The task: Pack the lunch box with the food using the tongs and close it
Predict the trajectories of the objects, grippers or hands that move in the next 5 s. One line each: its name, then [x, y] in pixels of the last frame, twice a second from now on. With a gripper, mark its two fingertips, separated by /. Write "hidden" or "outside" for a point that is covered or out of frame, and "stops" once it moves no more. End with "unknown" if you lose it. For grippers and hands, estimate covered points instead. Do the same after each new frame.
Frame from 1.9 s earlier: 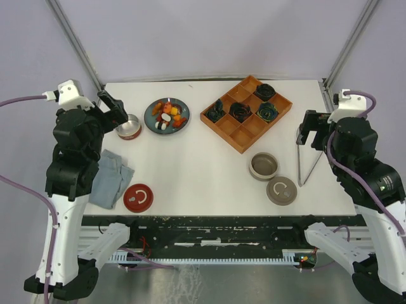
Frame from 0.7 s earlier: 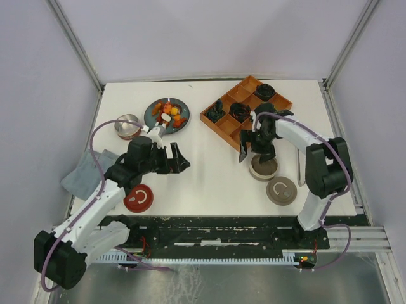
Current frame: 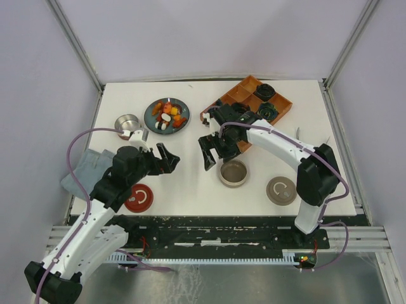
wooden compartment tray: [246, 114] [246, 114] [247, 114] [259, 111] [270, 109] [272, 109] [272, 109] [278, 113] stops
robot's left gripper: [160, 159]/[179, 158] [159, 161]/[177, 159] [158, 160]/[176, 159] [159, 163]/[177, 162] [161, 164]/[179, 164] [163, 165]/[181, 165] [164, 165]/[182, 165] [164, 165]/[181, 165] [160, 162]/[179, 160] [143, 110]/[162, 104] [144, 101]/[160, 94]
robot's right gripper: [206, 168]/[223, 162] [223, 140]/[243, 138] [227, 138]/[246, 139] [245, 135]/[264, 136] [265, 132]/[285, 134] [252, 128]/[269, 134] [255, 126]/[274, 131] [271, 138]/[289, 145] [273, 132]/[291, 140] [267, 132]/[282, 140] [265, 145]/[280, 152]

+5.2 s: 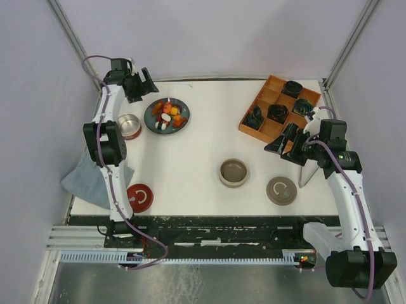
dark teal plate of food: [167, 116] [167, 116] [167, 116] [191, 121] [206, 123] stops
red steel-lined container: [128, 127] [128, 127] [128, 127] [128, 127] [128, 127] [128, 127] [128, 127] [130, 128] [134, 130] [150, 143] [168, 159]
red-orange toy drumstick: [180, 122] [180, 122] [180, 122] [206, 123] [223, 122] stops
robot's left gripper: [143, 98]/[158, 91] [145, 103]/[156, 93] [153, 107]/[163, 97] [174, 119]/[184, 108] [188, 125]/[199, 116] [160, 108]/[175, 100] [136, 116]/[153, 108] [136, 124]/[153, 118] [142, 127]/[158, 121] [159, 147]/[174, 142] [182, 163]/[197, 161]
robot's right gripper: [265, 147]/[280, 155] [265, 151]/[280, 159] [265, 151]/[280, 159] [265, 150]/[280, 159] [265, 152]/[279, 160] [265, 153]/[279, 161] [265, 153]/[279, 161] [264, 153]/[279, 162] [264, 155]/[279, 163] stops

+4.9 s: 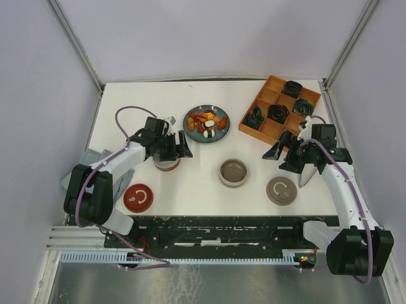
red steel-lined container: [166, 158] [177, 164] [180, 167] stops
metal tongs: [310, 159] [310, 159] [310, 159] [310, 159] [309, 159] [309, 159] [309, 159] [309, 159] [309, 158] [314, 157] [325, 143]
robot's left gripper: [177, 159]/[193, 156] [190, 163]/[207, 162] [183, 158]/[201, 160] [175, 167]/[193, 170] [172, 167]/[190, 171] [169, 167]/[188, 170] stops
robot's right gripper: [263, 156]/[278, 166] [286, 154]/[307, 165] [306, 165]/[328, 177] [301, 164]/[321, 175] [301, 163]/[320, 173] [298, 161]/[316, 169] [296, 162]/[315, 170] [295, 163]/[313, 173] [298, 160]/[316, 169] [304, 163]/[317, 170] [316, 150]/[330, 159]

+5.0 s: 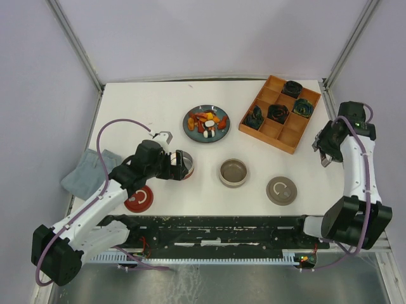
metal tongs: [325, 143] [314, 135] [289, 134] [263, 136] [237, 138] [230, 134] [230, 128] stops
robot's left gripper: [168, 168]/[187, 171] [164, 164]/[184, 167] [155, 160]/[176, 161] [145, 158]/[167, 156] [142, 158]/[165, 156] [138, 159]/[159, 155] [135, 160]/[156, 154] [137, 161]/[158, 156] [151, 168]/[170, 165] [149, 175]/[167, 171] [154, 171]/[171, 167]
robot's right gripper: [316, 150]/[330, 158] [305, 135]/[317, 140] [281, 137]/[291, 138] [257, 148]/[268, 144] [231, 152]/[243, 147] [224, 126]/[235, 122] [227, 133]/[238, 130] [226, 138]/[237, 135] [226, 136]/[236, 133] [225, 136]/[234, 134] [226, 137]/[233, 135]

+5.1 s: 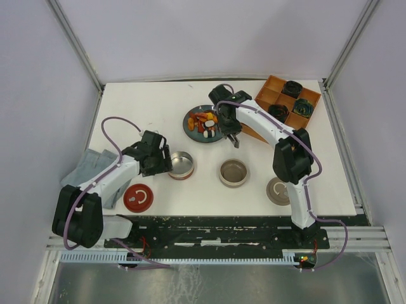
red steel-lined container: [180, 165] [177, 169] [174, 172] [174, 172] [174, 172] [173, 173] [172, 175] stops
metal tongs: [227, 130] [229, 131] [224, 137] [207, 155] [193, 175] [191, 175] [188, 176] [187, 176] [186, 173] [199, 152] [217, 130]
red-orange toy drumstick: hidden hidden [210, 127] [185, 148] [171, 173] [171, 172] [170, 174] [168, 178] stops
robot's left gripper: [155, 173]/[171, 169] [157, 180]/[172, 179] [147, 166]/[168, 162] [124, 167]/[144, 158] [113, 163]/[134, 152] stops
robot's right gripper: [226, 137]/[233, 136] [227, 133]/[234, 132] [223, 139]/[229, 137] [203, 163]/[208, 159] [193, 182]/[197, 177] [190, 182]/[195, 176] [186, 185]/[191, 178] [184, 185]/[191, 178] [184, 182]/[191, 175] [198, 157]/[206, 151] [231, 124]/[242, 122]

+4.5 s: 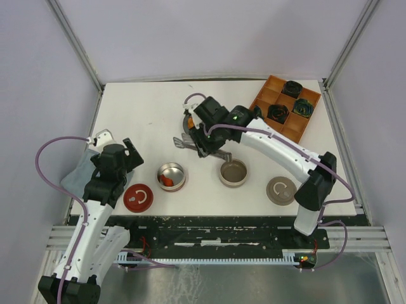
metal tongs: [202, 148] [218, 128] [223, 115] [216, 116] [216, 120] stops
robot's right gripper: [200, 155]/[208, 149] [231, 124]/[241, 121] [217, 116]/[226, 113] [212, 123]/[221, 119] [215, 127]/[222, 124] [219, 128]/[227, 124] [214, 120]/[223, 115] [214, 125]/[223, 121] stops

